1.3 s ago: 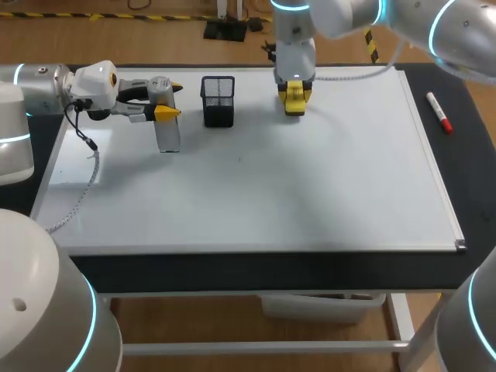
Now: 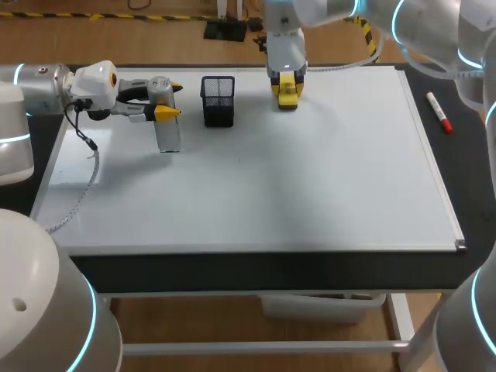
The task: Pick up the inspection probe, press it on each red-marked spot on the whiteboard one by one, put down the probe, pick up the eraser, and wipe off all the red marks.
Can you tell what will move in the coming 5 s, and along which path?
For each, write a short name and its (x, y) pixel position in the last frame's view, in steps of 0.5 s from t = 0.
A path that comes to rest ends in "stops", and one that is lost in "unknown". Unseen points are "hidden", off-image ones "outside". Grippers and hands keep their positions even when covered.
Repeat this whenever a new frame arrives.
silver inspection probe: (165, 116) (165, 116) (165, 116) (165, 116) (165, 116) (165, 116) (165, 116) (168, 112) (171, 107) (180, 75) (194, 57)
robot's left gripper: (174, 97) (174, 97) (174, 97) (174, 97) (174, 97) (174, 97) (174, 97) (174, 97) (181, 88) (192, 54) (201, 33)
robot's right gripper: (289, 92) (289, 94) (292, 93) (304, 85) (321, 76) (333, 69) (342, 66) stops

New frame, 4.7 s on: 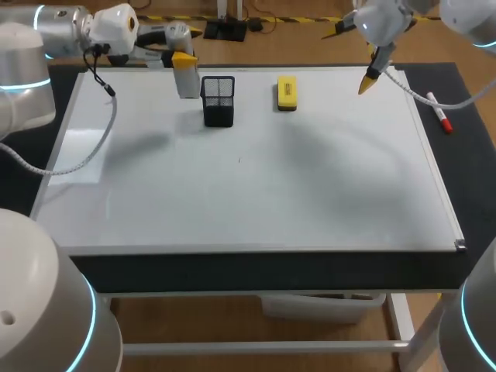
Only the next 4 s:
silver inspection probe: (184, 62) (200, 53) (209, 54) (212, 60) (214, 69) (215, 79) (216, 87) stops
robot's left gripper: (193, 42) (210, 31) (222, 35) (222, 41) (224, 50) (224, 61) (224, 70) (224, 71) (218, 69)

